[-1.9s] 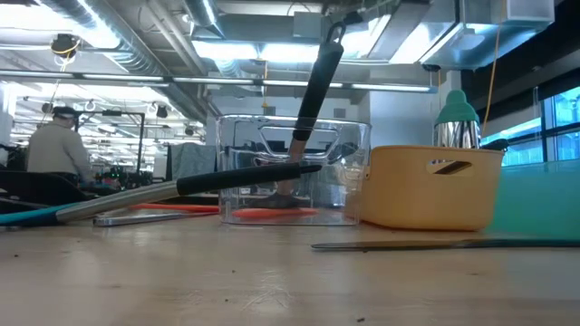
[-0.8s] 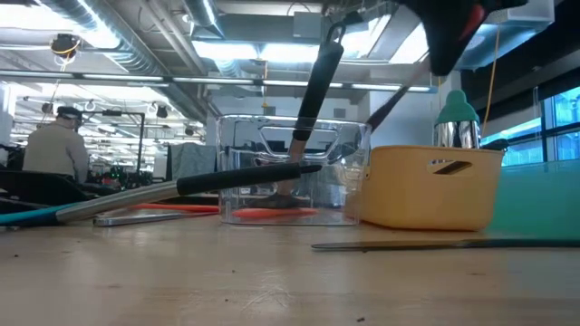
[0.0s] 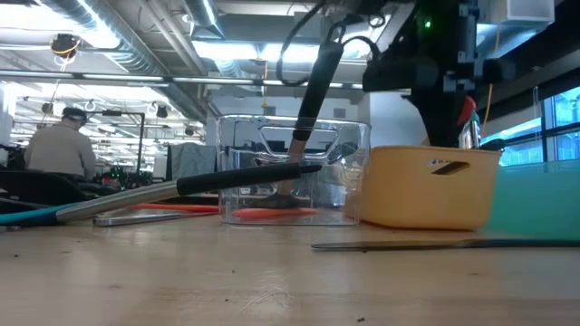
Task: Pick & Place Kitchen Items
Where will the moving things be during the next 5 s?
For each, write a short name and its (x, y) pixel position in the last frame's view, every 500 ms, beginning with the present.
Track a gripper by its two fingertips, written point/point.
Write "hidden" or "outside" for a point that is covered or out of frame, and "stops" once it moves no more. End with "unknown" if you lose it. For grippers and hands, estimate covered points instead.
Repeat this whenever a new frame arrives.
red-handled utensil: (424, 148) (431, 162) (435, 167) stops
dark table knife: (458, 244) (458, 244) (458, 244) (458, 244) (458, 244) (458, 244) (457, 244) (453, 243) (441, 251) (425, 264) (334, 260)
left gripper: outside outside outside outside outside outside (406, 62)/(391, 73) (435, 190)/(423, 190) (436, 250)/(429, 242) (419, 265)/(420, 252) (315, 233)/(317, 220)
right gripper: (448, 154)/(440, 149) (452, 168)/(440, 163) (437, 144)/(420, 139) (410, 102)/(395, 98) outside outside outside outside outside outside outside

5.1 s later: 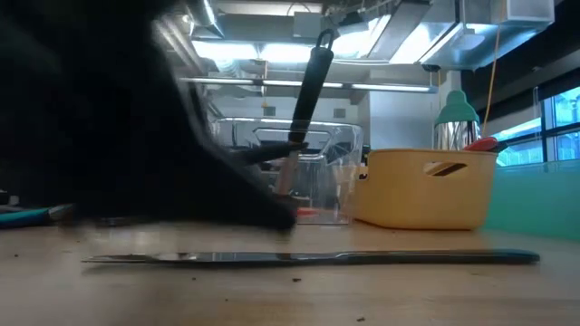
left gripper: (290, 225)/(292, 211) (245, 143)/(243, 137) (199, 62)/(194, 63) (177, 8)/(169, 11) (200, 0)/(192, 0) (236, 0)/(227, 0) (249, 1)/(241, 1) (251, 1)/(243, 2) (251, 0)/(244, 1) (258, 8)/(250, 8) (299, 73)/(297, 66)
right gripper: outside outside outside (370, 123)/(346, 111) (367, 71)/(345, 43) (431, 112)/(389, 61) (442, 144)/(396, 116) (434, 185)/(389, 163) (424, 231)/(381, 208) (415, 267)/(373, 244) (409, 264)/(371, 244)

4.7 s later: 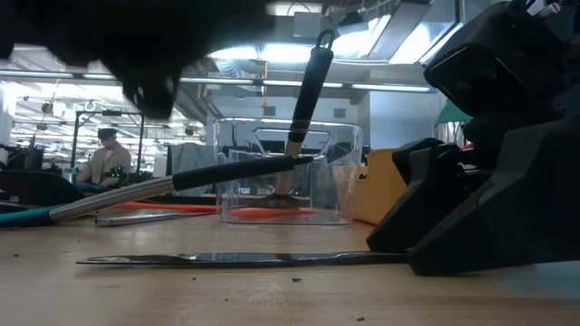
dark table knife: (306, 259) (306, 259) (302, 260) (296, 262) (289, 264) (295, 263) (308, 260) (322, 257) (322, 257) (323, 257) (338, 256)
left gripper: (270, 25)/(261, 23) (319, 106)/(321, 94) (334, 118)/(341, 103) (328, 85)/(335, 69) (322, 51)/(329, 35) (316, 74)/(323, 59) (312, 134)/(318, 122) (308, 195)/(313, 185) (316, 216)/(319, 207) (324, 238)/(326, 228) (328, 257)/(333, 245)
right gripper: (414, 267)/(372, 244) (405, 261)/(370, 244) (394, 259)/(365, 244) (381, 259)/(358, 245) (368, 260)/(350, 246) (363, 259)/(349, 246) (365, 258)/(352, 245) (366, 256)/(355, 244) (366, 257)/(355, 244) (366, 257)/(355, 244) (376, 256)/(367, 243)

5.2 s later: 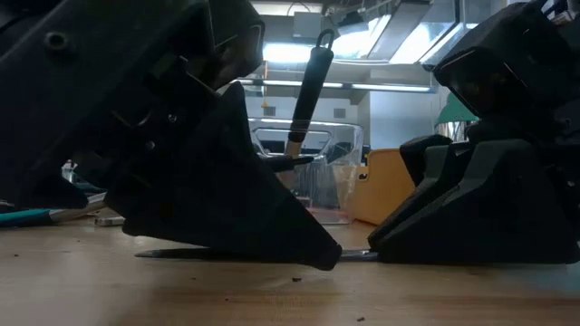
dark table knife: (346, 255) (352, 255) (357, 255) (366, 255) (365, 253) (362, 248) (358, 244) (352, 243) (343, 246) (350, 238) (353, 197)
left gripper: (330, 264)/(336, 251) (330, 265)/(336, 251) (332, 265)/(339, 251) (333, 265)/(340, 251) (334, 264)/(342, 250) (337, 260)/(344, 247) (340, 257)/(346, 244) (329, 257)/(334, 244) (313, 261)/(315, 246) (319, 253)/(322, 238) (344, 210)/(348, 195)
right gripper: (382, 255)/(372, 243) (386, 255)/(376, 242) (394, 256)/(383, 242) (406, 256)/(393, 241) (408, 255)/(392, 237) (412, 254)/(389, 229) (415, 252)/(386, 220) (414, 260)/(385, 225) (411, 259)/(404, 247) (420, 263)/(409, 249) (446, 273)/(414, 256)

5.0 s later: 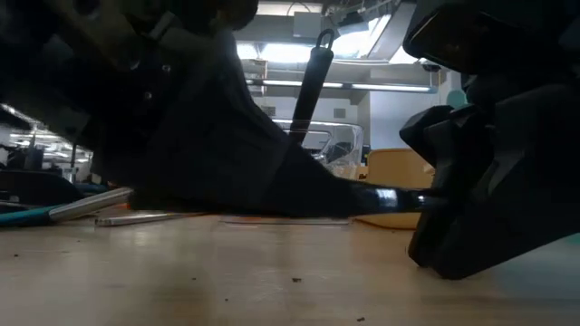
dark table knife: (353, 197) (352, 189) (350, 180) (350, 153) (352, 99) (354, 45) (372, 42) (414, 100) (434, 127) (423, 140) (423, 155)
left gripper: (344, 210)/(348, 195) (332, 149)/(338, 134) (320, 89)/(327, 73) (313, 53)/(321, 36) outside outside outside outside outside outside outside
right gripper: (446, 273)/(414, 256) (451, 248)/(422, 235) (456, 224)/(430, 213) (450, 182)/(427, 174) (425, 115)/(408, 108) (400, 48)/(389, 43) (391, 43)/(383, 39) (415, 113)/(408, 108) (434, 143)/(427, 138) (424, 158)/(417, 154) (423, 168)/(412, 163)

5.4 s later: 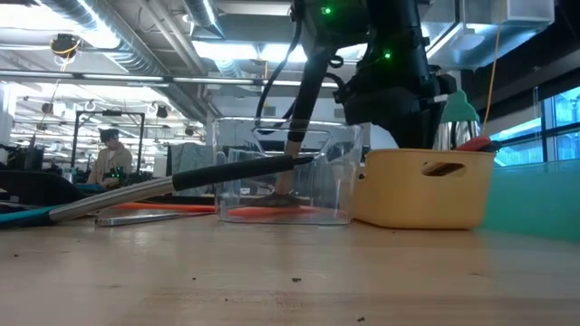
right gripper: (428, 169)/(410, 165) (398, 114)/(385, 117) outside outside outside outside outside outside outside outside outside

